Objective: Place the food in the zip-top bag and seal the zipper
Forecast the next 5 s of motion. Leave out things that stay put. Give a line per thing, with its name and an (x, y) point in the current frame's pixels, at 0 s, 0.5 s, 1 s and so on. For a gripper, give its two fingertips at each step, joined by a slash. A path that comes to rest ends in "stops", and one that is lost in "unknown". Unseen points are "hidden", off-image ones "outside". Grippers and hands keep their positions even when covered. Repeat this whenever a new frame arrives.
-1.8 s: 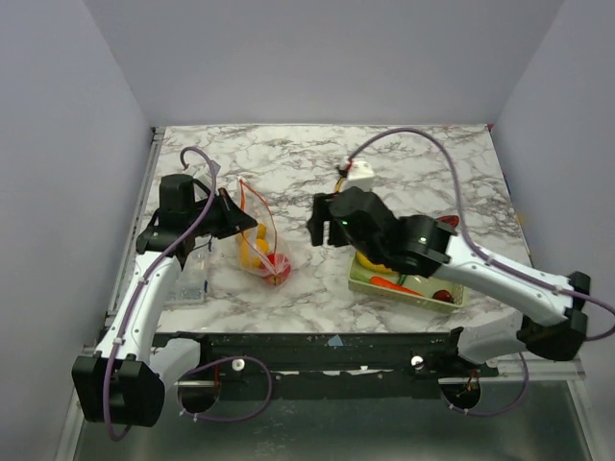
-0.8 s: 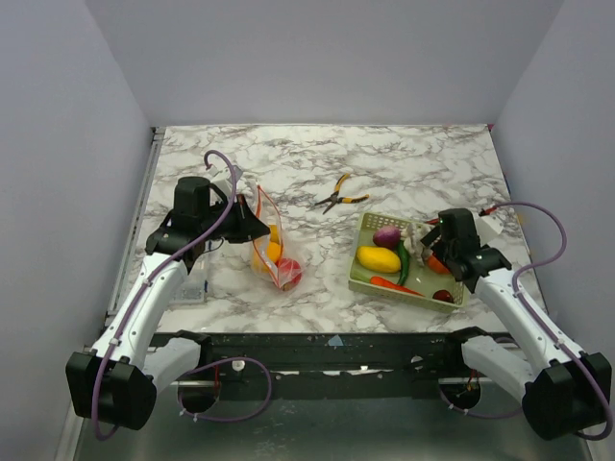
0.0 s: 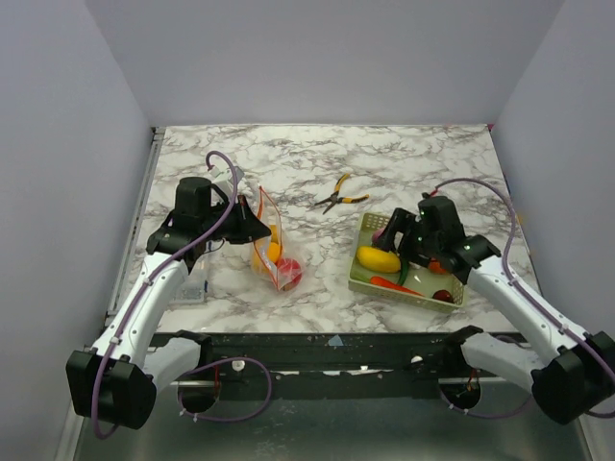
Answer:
orange toy carrot: (388, 283) (388, 283) (388, 283) (388, 283) (393, 283) (396, 275) (395, 260) (323, 232) (292, 221) (266, 212) (264, 217)
purple toy onion: (386, 236) hidden hidden hidden hidden hidden (379, 231) hidden hidden (374, 234) (374, 234)
robot's right gripper: (375, 243)/(400, 254) (378, 231)/(410, 228) (401, 277)/(421, 256) (397, 280)/(402, 270) (386, 289)/(392, 276) (384, 287)/(388, 277) (389, 265)/(395, 256) (296, 251)/(300, 243) (244, 229)/(253, 224) (253, 209)/(264, 204) (259, 232)/(270, 227)

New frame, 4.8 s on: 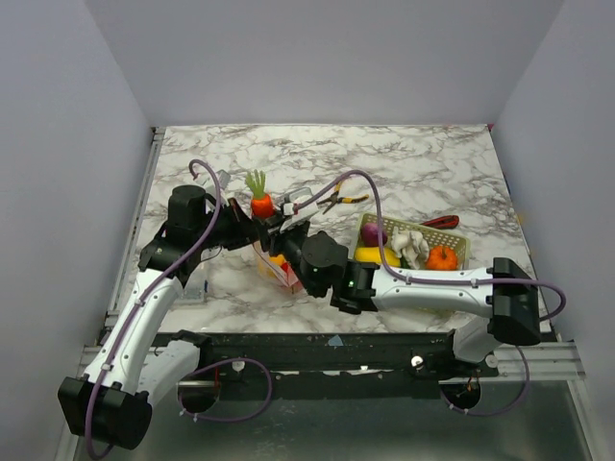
clear zip-top bag with orange zipper: (274, 248) (274, 246) (273, 245) (272, 244) (272, 244) (270, 244) (268, 242) (264, 238) stops
orange toy carrot: (263, 210) (265, 225) (266, 227) (269, 232) (272, 234) (267, 232) (270, 240) stops
robot's left gripper: (267, 231)/(268, 231) (267, 229)/(268, 229) (266, 230)/(267, 230) (263, 227)/(264, 227) (259, 231)/(260, 231) (258, 231)/(258, 231) (253, 226)/(254, 225) (246, 221)/(247, 221) (247, 222)/(247, 222) stops
robot's right gripper: (254, 216)/(266, 211) (261, 236)/(272, 232) (272, 244)/(286, 239) (264, 234)/(288, 223) (279, 225)/(308, 213) (273, 232)/(296, 224) (277, 217)/(278, 216) (277, 218)/(296, 211) (391, 226)/(408, 230) (414, 275)/(424, 282) (403, 280)/(416, 287)

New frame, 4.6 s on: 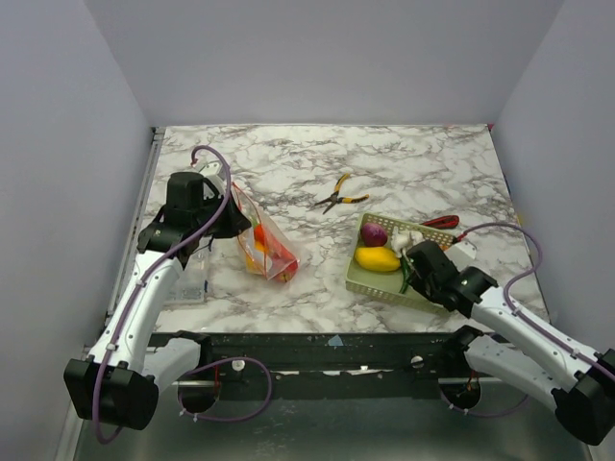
green toy cucumber: (405, 272) (404, 269) (403, 266) (389, 254) (356, 233) (281, 213) (256, 214) (260, 225) (264, 226) (256, 223) hidden
robot's right gripper: (413, 277)/(423, 285) (404, 282)/(415, 288) (405, 276)/(407, 278) (403, 275)/(405, 276) (362, 254)/(364, 255) (279, 236)/(279, 237) (251, 241)/(251, 243) (260, 249)/(261, 252) (267, 246)/(268, 248) (260, 240)/(263, 241) (263, 239)/(266, 239)

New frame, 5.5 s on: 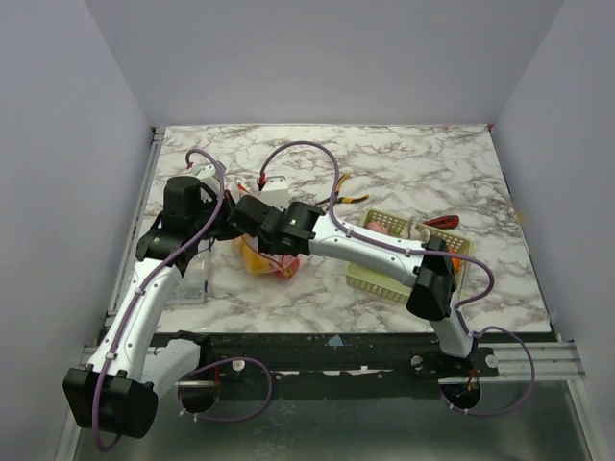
robot's right gripper: (266, 242)/(275, 240) (267, 235)/(287, 231) (265, 225)/(276, 222) (275, 207)/(275, 207) (264, 219)/(288, 213) (351, 229)/(391, 229) (384, 251)/(419, 258) (373, 248)/(405, 240) (378, 256)/(403, 241) (369, 267)/(393, 250) (371, 268)/(389, 255)

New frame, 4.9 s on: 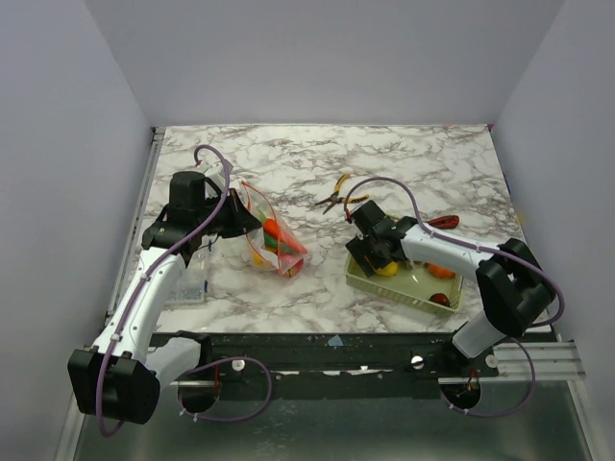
yellow toy mango: (379, 262) (381, 255) (341, 235) (262, 234) (256, 220) (265, 220) hidden hidden hidden hidden (283, 242)
robot's right gripper: (370, 269)/(390, 254) (376, 257)/(392, 248) (341, 240)/(357, 235) (255, 248)/(269, 239) (248, 225)/(269, 223) (262, 236)/(283, 230) (269, 243)/(289, 234) (269, 244)/(290, 234) (265, 245)/(293, 231) (268, 242)/(297, 228) (331, 222)/(367, 216)

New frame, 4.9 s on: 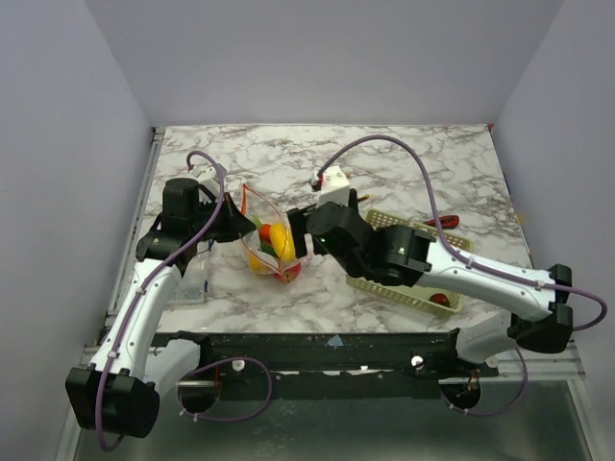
purple toy onion: hidden hidden (378, 238) hidden hidden (376, 215) (346, 209) (297, 204) (263, 212) (262, 203) hidden
robot's right gripper: (295, 228)/(331, 216) (379, 230)/(411, 234) (370, 229)/(398, 224) (370, 242)/(397, 232) (367, 248)/(388, 238) (381, 234)/(382, 234) (360, 226)/(364, 226) (301, 223)/(304, 222) (260, 230)/(264, 231) (263, 223)/(268, 223) (257, 222)/(263, 221)

